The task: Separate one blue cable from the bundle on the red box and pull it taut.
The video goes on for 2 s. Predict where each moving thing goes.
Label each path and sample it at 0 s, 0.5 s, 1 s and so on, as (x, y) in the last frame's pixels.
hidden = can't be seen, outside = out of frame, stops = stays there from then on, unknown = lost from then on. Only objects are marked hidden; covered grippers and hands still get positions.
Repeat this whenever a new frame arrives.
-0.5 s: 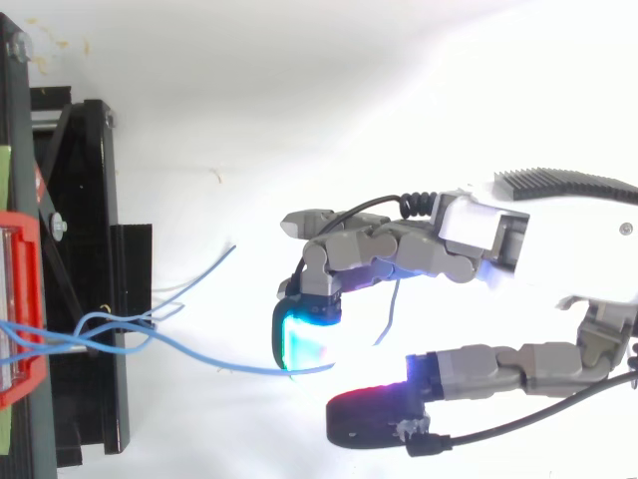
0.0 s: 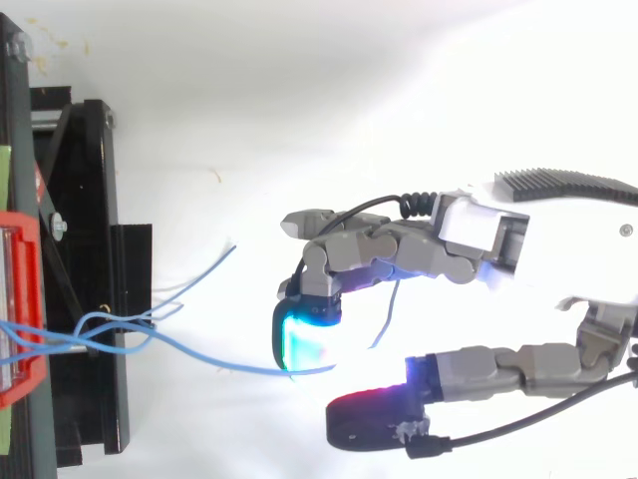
robot's hand: (338, 364) (341, 369) (343, 372) (345, 374) (360, 386)

